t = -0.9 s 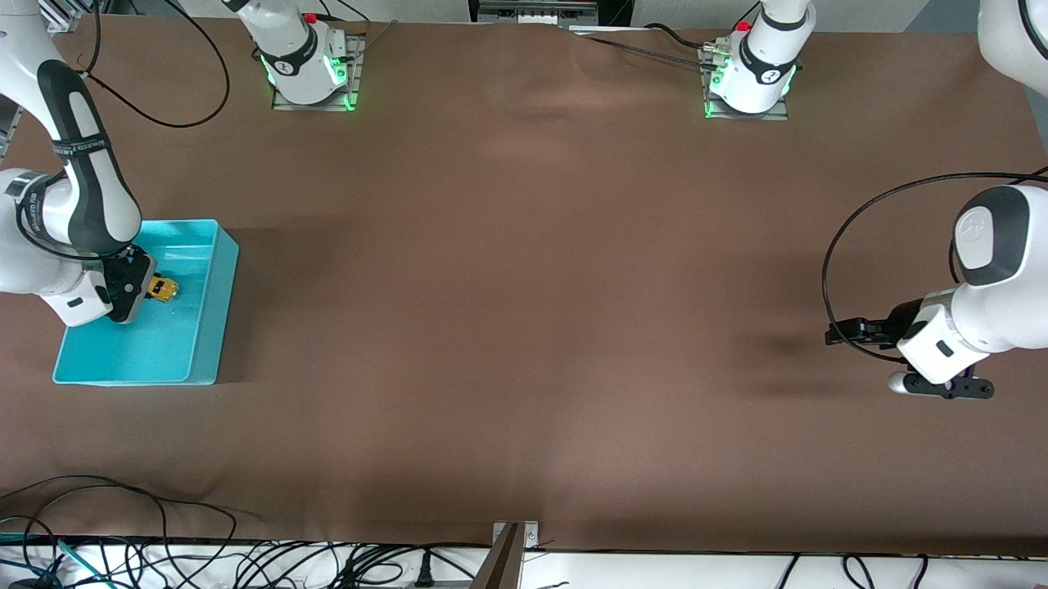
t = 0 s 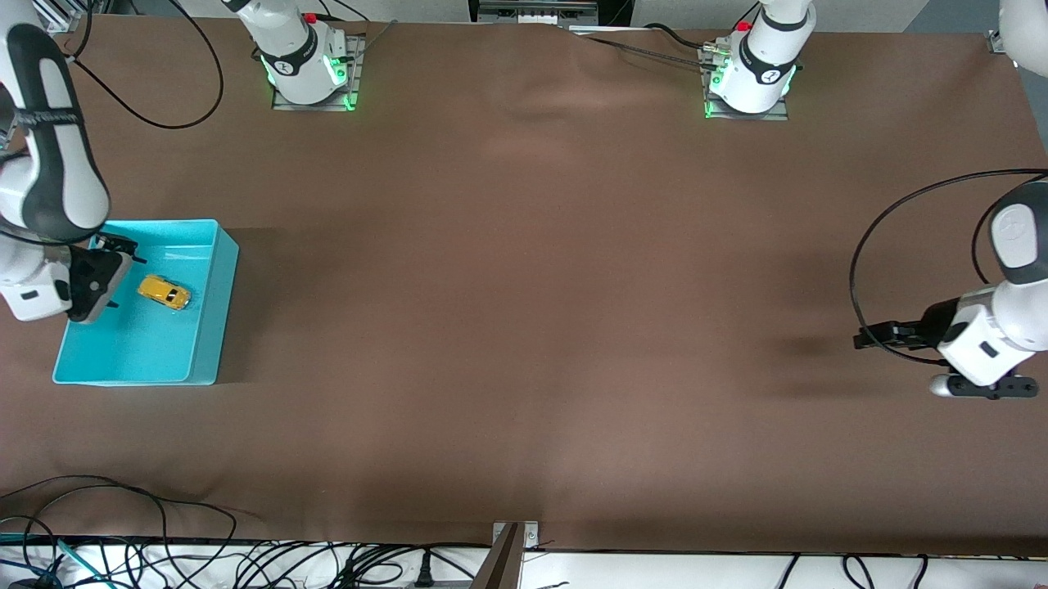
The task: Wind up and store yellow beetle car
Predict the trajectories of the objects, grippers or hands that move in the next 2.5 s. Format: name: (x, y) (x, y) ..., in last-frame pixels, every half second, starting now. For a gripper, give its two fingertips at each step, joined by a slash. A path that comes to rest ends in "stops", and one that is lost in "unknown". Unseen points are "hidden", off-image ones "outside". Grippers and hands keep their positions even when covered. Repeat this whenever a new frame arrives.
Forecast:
robot's left gripper: (856, 342)/(905, 343) (882, 350)/(933, 351) (910, 349)/(965, 349) (919, 315)/(981, 318) (887, 244)/(960, 251) (862, 209)/(931, 218)
robot's right gripper: (116, 300)/(141, 260) (92, 270)/(133, 236) (107, 230)/(160, 210) (125, 185)/(183, 179) (105, 156)/(168, 159) (98, 168)/(160, 172)

